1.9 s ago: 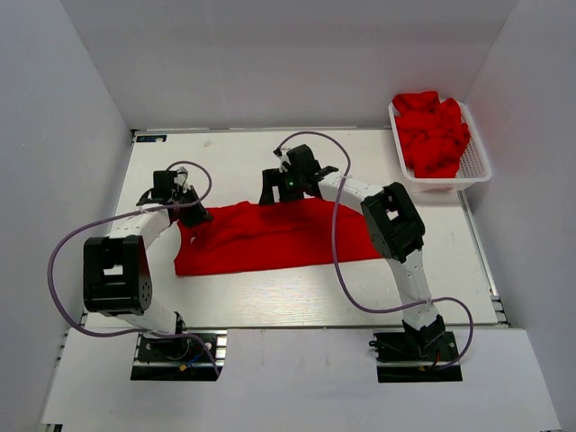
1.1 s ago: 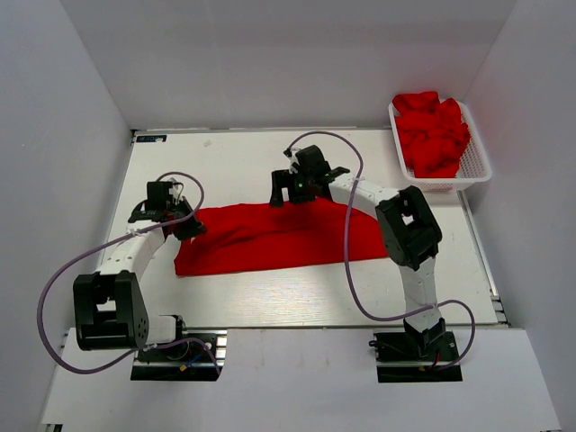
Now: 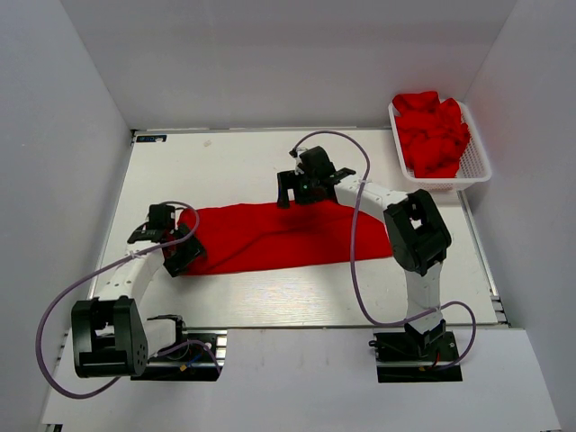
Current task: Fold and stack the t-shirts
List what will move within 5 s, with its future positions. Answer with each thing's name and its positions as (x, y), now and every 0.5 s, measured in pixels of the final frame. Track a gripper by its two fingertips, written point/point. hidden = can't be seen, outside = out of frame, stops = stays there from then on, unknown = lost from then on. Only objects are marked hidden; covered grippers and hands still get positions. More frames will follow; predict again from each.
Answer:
red t-shirt: (283, 237) (283, 237) (284, 232) (287, 222) (286, 216) stops
robot's left gripper: (189, 269)/(205, 256) (184, 238)/(206, 220) (217, 231)/(238, 217) (240, 154)/(257, 142) (276, 140)/(291, 132) (269, 118)/(287, 112) (237, 102)/(262, 98) (227, 190)/(251, 185) (242, 273)/(266, 268) (250, 295)/(268, 293) (259, 299)/(259, 299)
robot's right gripper: (278, 205)/(300, 201) (296, 199)/(320, 195) (333, 206)/(356, 210) (314, 259)/(334, 256) (281, 270)/(290, 251) (288, 256)/(306, 244) (284, 287)/(298, 275) (278, 285)/(292, 271) (315, 276)/(340, 272) (316, 286)/(340, 283) (329, 289)/(329, 289)

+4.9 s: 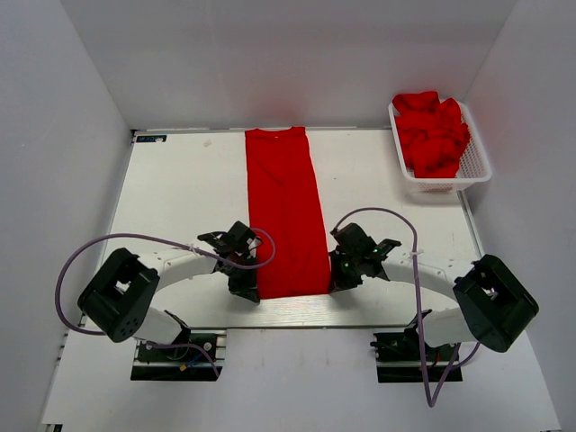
red t-shirt: (286, 215) (285, 206) (284, 197) (284, 187) (284, 184) (284, 183) (284, 183) (284, 183) (284, 183) (285, 187) (289, 203)
robot's left gripper: (259, 300)/(259, 300) (258, 285)/(258, 285) (260, 242)/(260, 242) (249, 202)/(249, 202) (251, 194)/(251, 194) (250, 188)/(256, 186) (224, 186)/(248, 175) (241, 231)/(265, 223) (251, 234)/(262, 232) (260, 235)/(260, 235) (261, 257)/(261, 257)
robot's right gripper: (329, 290)/(329, 290) (327, 284)/(327, 284) (320, 238)/(320, 238) (319, 193)/(319, 193) (316, 182)/(316, 182) (308, 177)/(317, 177) (311, 181)/(334, 182) (315, 219)/(336, 220) (311, 222)/(329, 223) (319, 230)/(319, 230) (332, 248)/(332, 248)

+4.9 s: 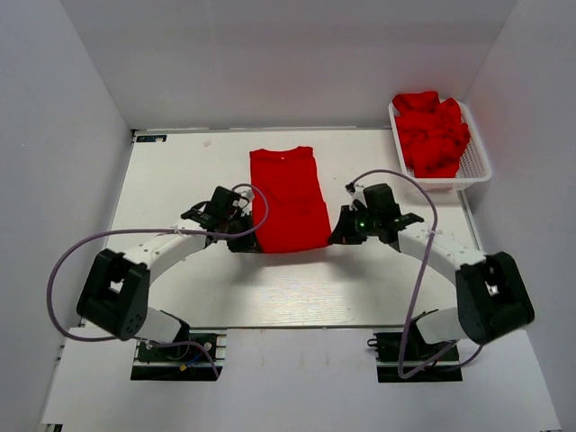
red t-shirt: (289, 202) (288, 207) (287, 205) (286, 200) (283, 194) (282, 192) (282, 192) (255, 185) (204, 172) (169, 164) (161, 163)
robot's left gripper: (262, 251)/(262, 251) (260, 235)/(260, 235) (253, 189)/(253, 189) (250, 175)/(250, 175) (241, 173)/(255, 167) (232, 176)/(254, 168) (249, 193)/(262, 190) (236, 183)/(236, 183) (178, 161)/(178, 161) (144, 151)/(144, 151) (129, 146)/(154, 145)
robot's right gripper: (328, 240)/(328, 240) (334, 233)/(334, 233) (330, 195)/(330, 195) (325, 174)/(325, 174) (313, 166)/(321, 168) (311, 160)/(330, 164) (332, 178)/(355, 181) (349, 198)/(374, 202) (356, 194)/(381, 198) (354, 190)/(379, 194) (352, 186)/(377, 189)

